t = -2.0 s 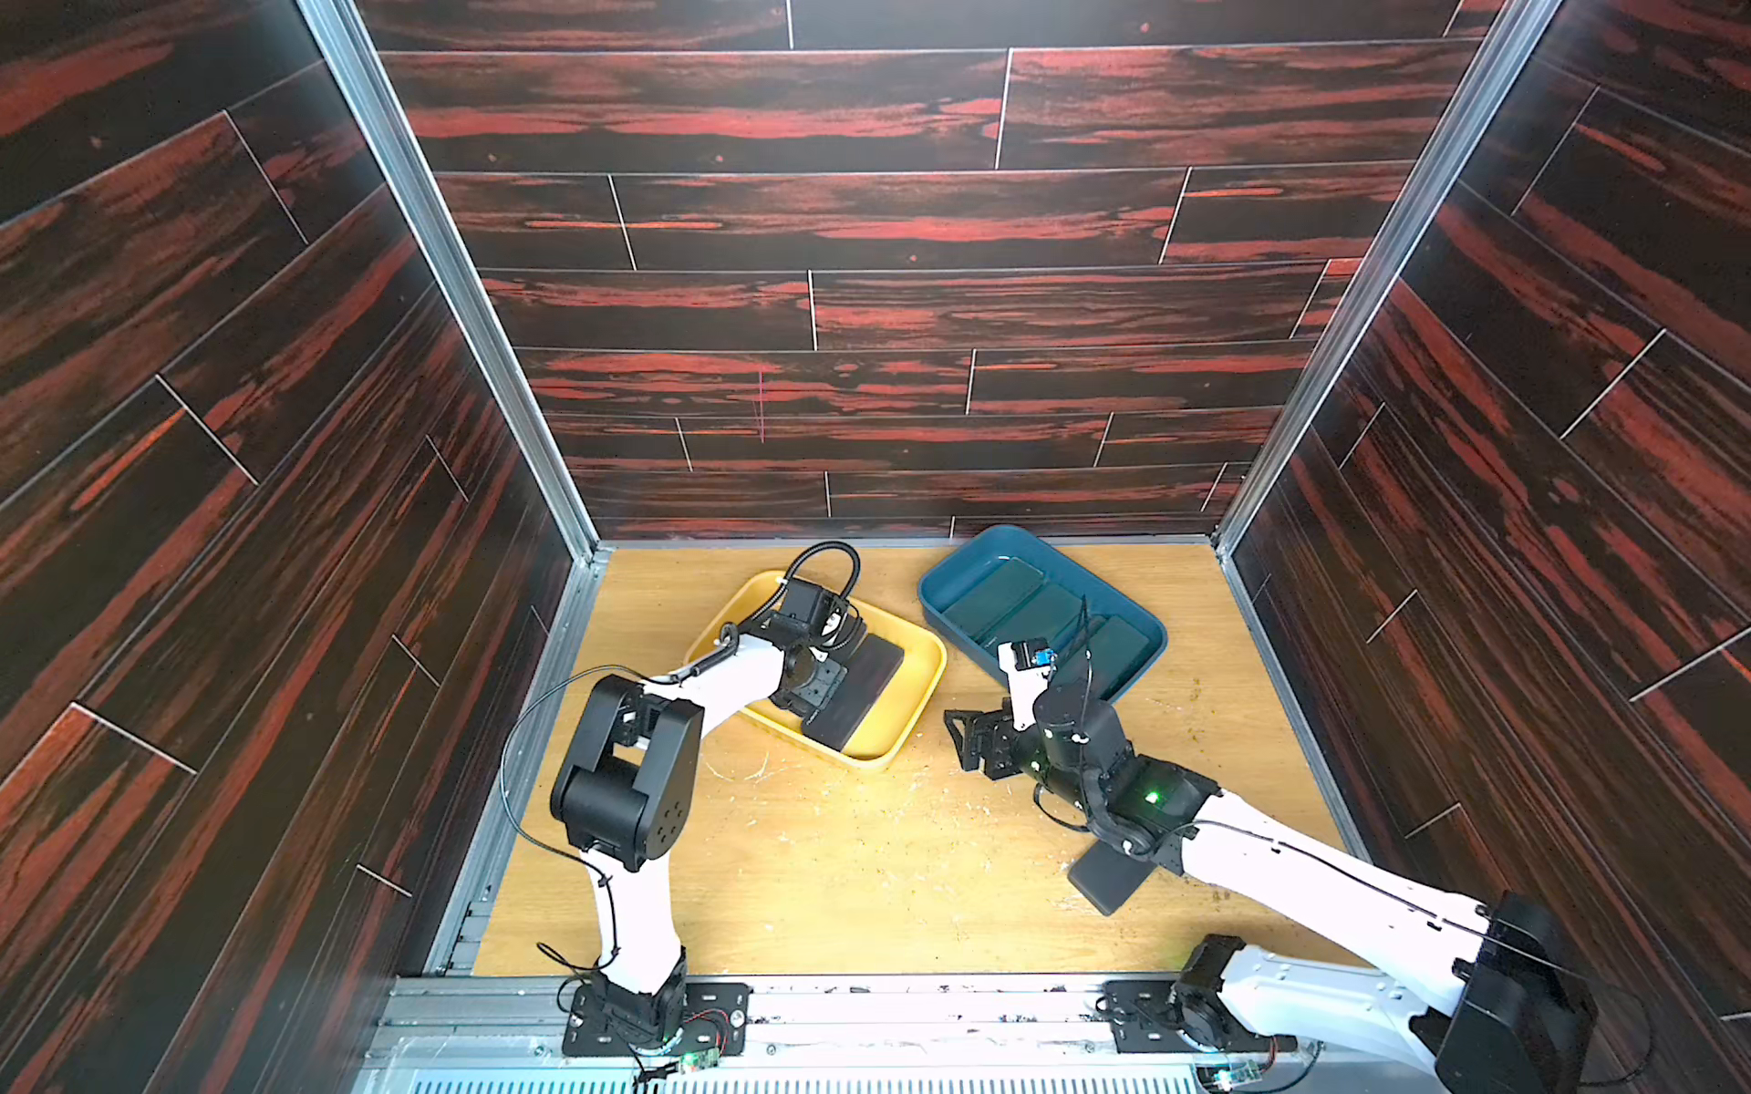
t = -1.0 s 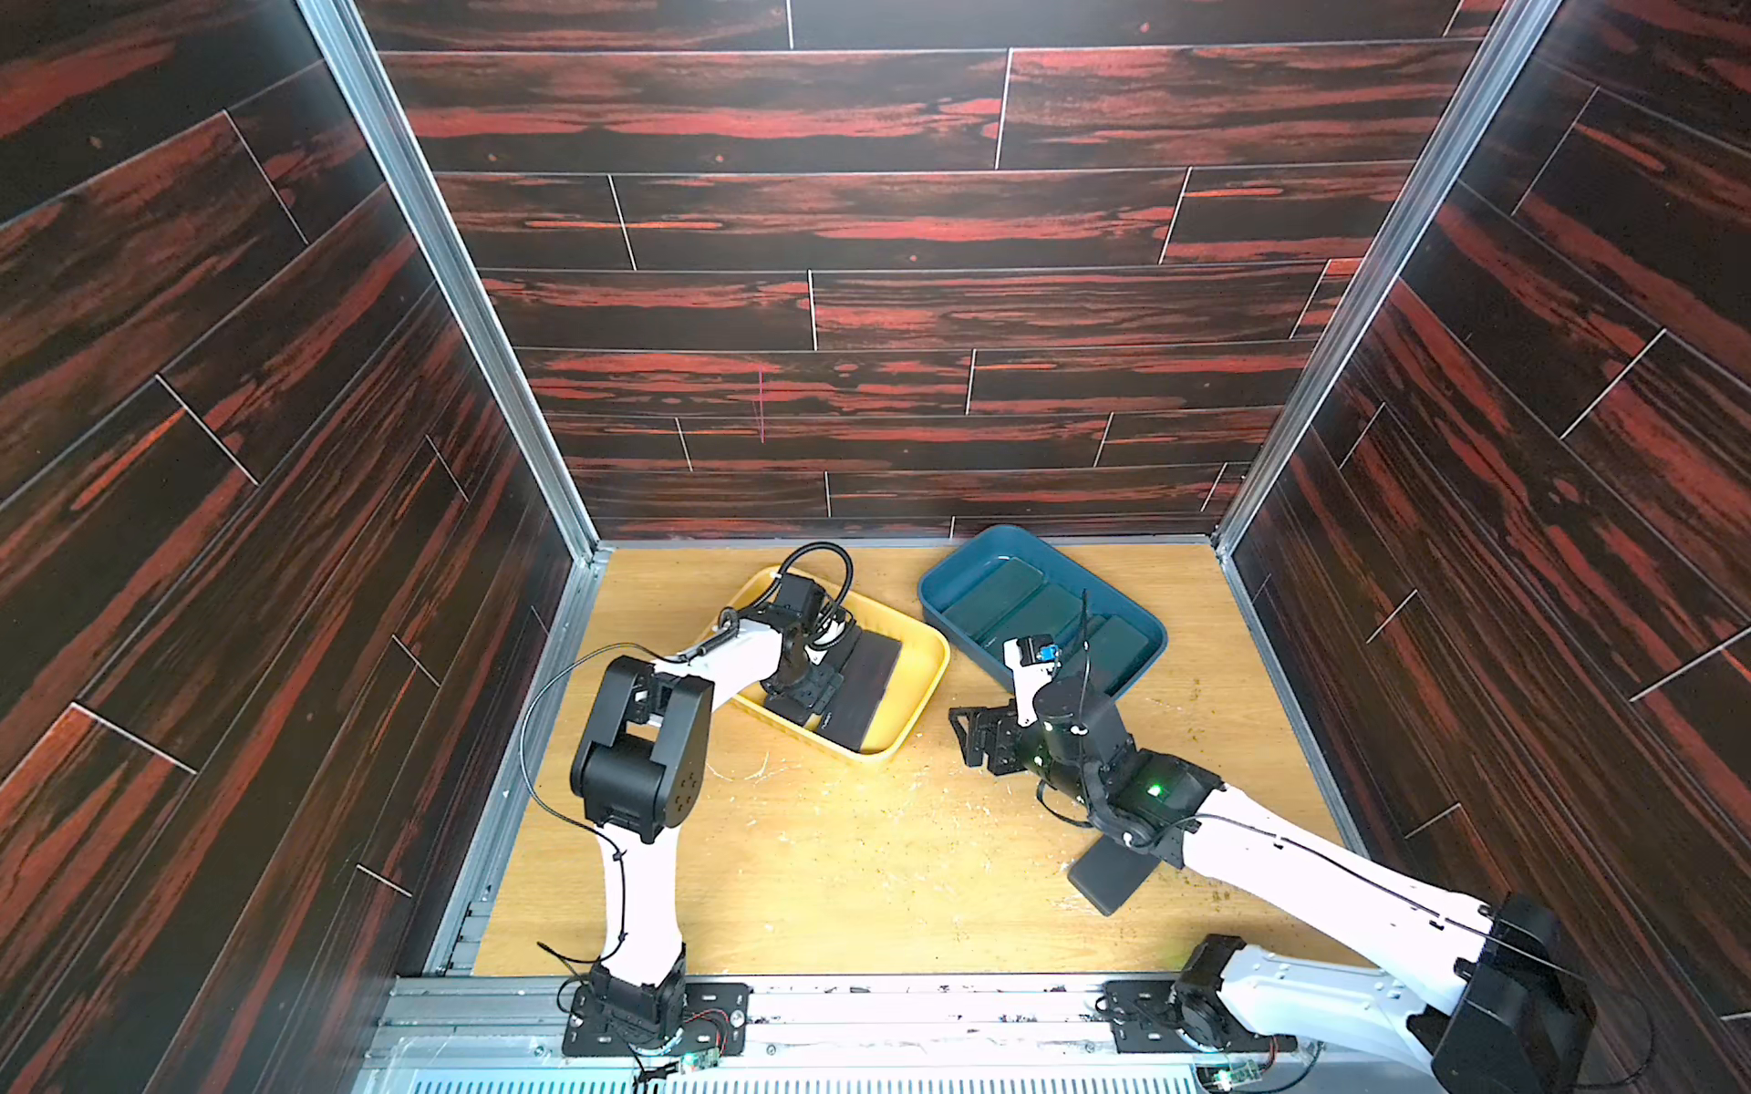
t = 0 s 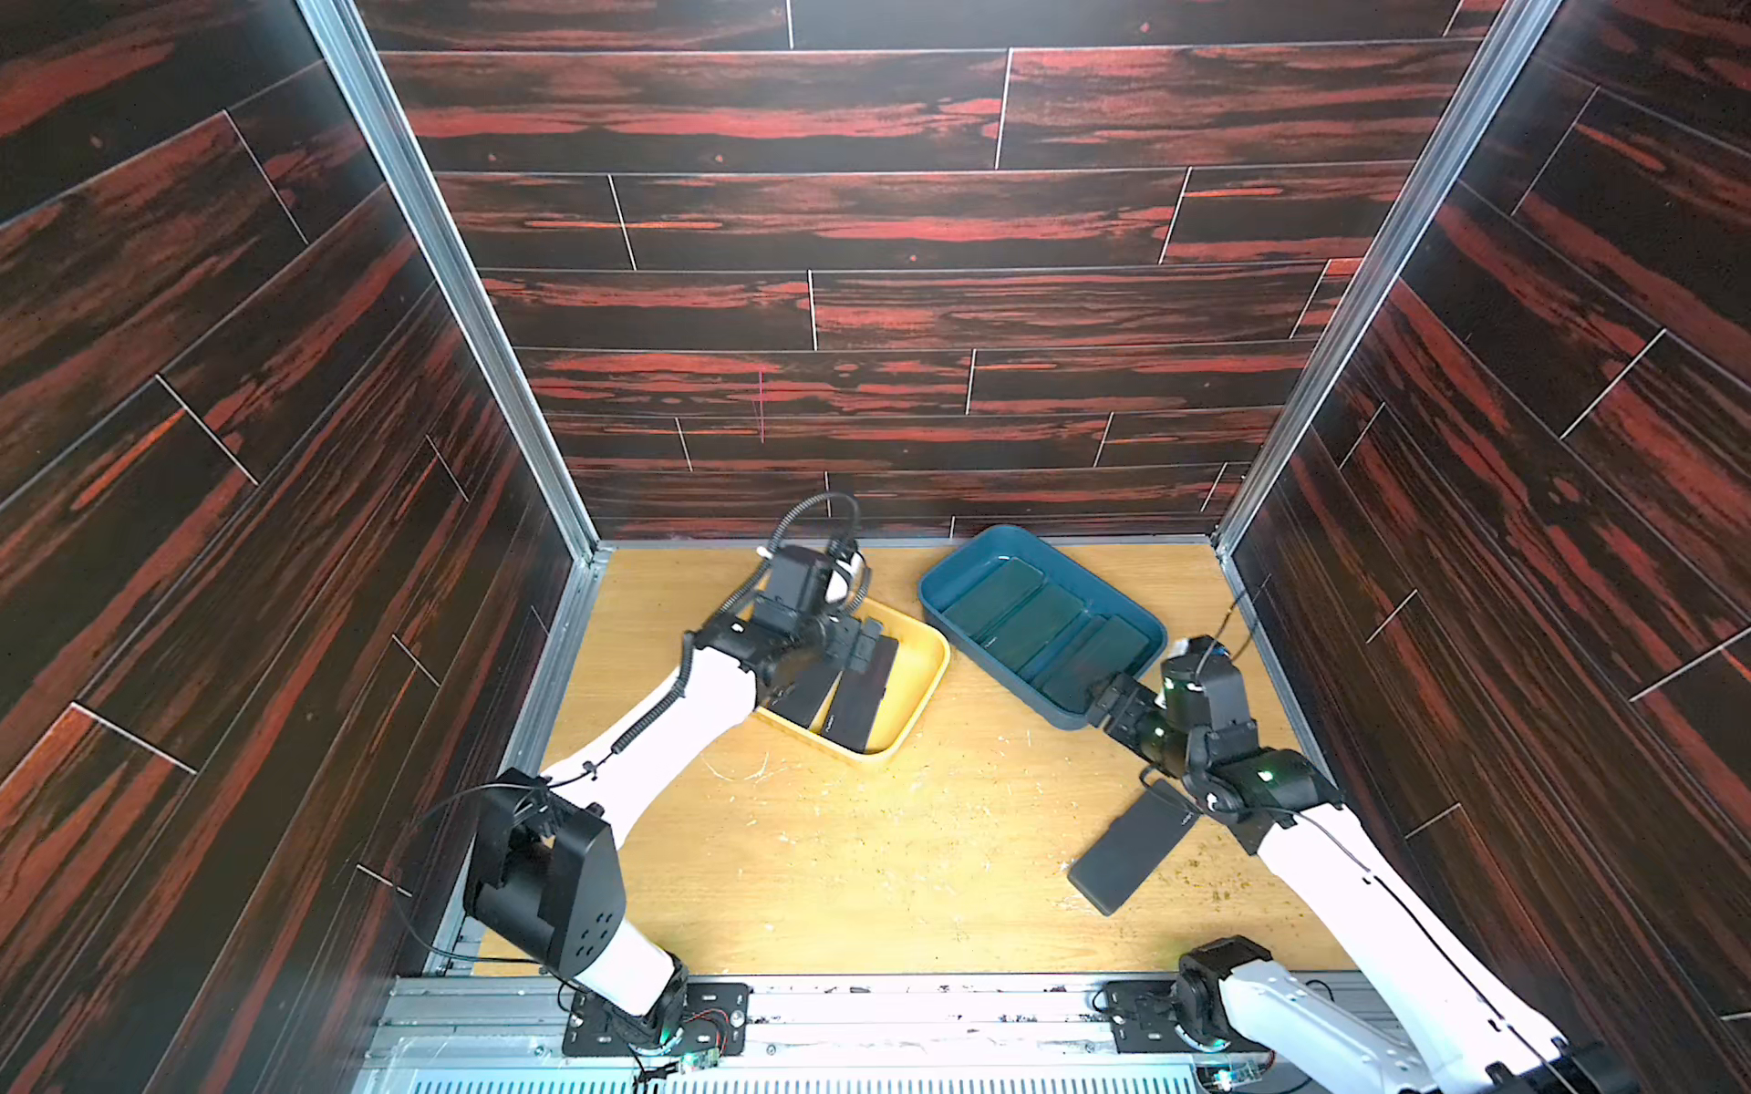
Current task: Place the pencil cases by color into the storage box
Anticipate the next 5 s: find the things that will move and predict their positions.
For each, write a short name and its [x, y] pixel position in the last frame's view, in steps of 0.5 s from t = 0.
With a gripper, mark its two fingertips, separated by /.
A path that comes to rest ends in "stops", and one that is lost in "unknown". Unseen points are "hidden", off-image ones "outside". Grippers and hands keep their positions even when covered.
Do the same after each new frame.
black pencil case: [1133, 845] [1133, 845] [1133, 845] [1133, 845] [1131, 843] [1120, 834] [1127, 799] [1093, 708] [1013, 640] [940, 606] [895, 625]
robot's left gripper: [811, 607]/[875, 633] [873, 674]/[937, 702] [942, 713]/[1003, 758] [953, 735]/[1012, 782] [953, 736]/[1012, 783] [946, 732]/[1008, 773] [927, 709]/[987, 733] [921, 685]/[972, 695] [885, 657]/[931, 664] [811, 677]/[873, 676] [699, 698]/[773, 681]
robot's right gripper: [1087, 689]/[1140, 724] [1123, 743]/[1175, 788] [1120, 785]/[1173, 833] [1113, 808]/[1166, 855] [1108, 817]/[1156, 860] [1099, 806]/[1138, 843] [1116, 767]/[1157, 803] [1089, 679]/[1137, 702] [991, 625]/[1033, 630] [918, 587]/[959, 594] [875, 609]/[917, 621]

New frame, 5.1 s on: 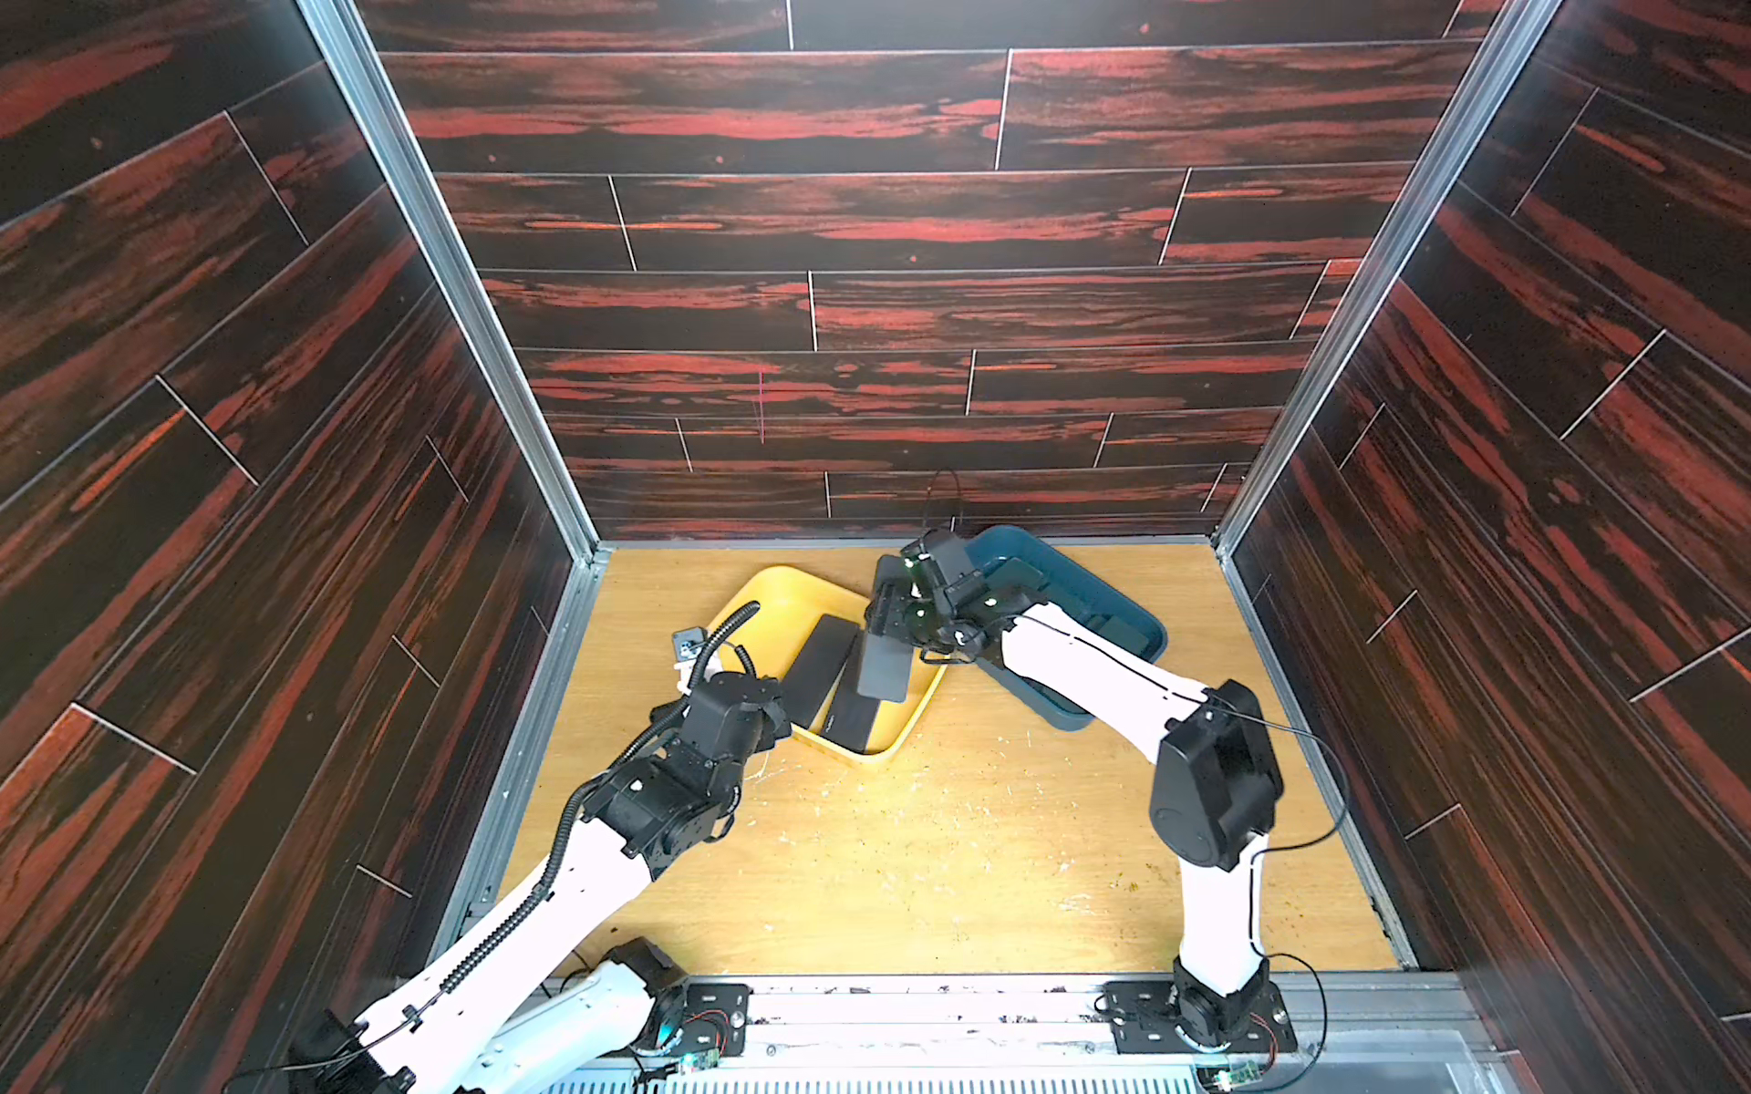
black pencil case: [889, 629] [867, 651] [862, 667] stops
robot's left gripper: [693, 701]/[766, 683] [674, 703]/[749, 682] [675, 703]/[750, 682] [680, 703]/[755, 682] [682, 702]/[757, 681] [670, 681]/[750, 658] [668, 573]/[757, 551] [616, 593]/[701, 567] [652, 678]/[723, 670] [644, 691]/[712, 680] [638, 693]/[705, 680]
robot's right gripper: [869, 611]/[911, 624] [846, 627]/[888, 642] [842, 643]/[882, 659] [846, 655]/[886, 672] [844, 656]/[888, 675] [843, 634]/[894, 654] [931, 560]/[999, 564] [1109, 599]/[1195, 585] [1120, 644]/[1201, 637] [1115, 699]/[1183, 698] [1131, 689]/[1197, 691]

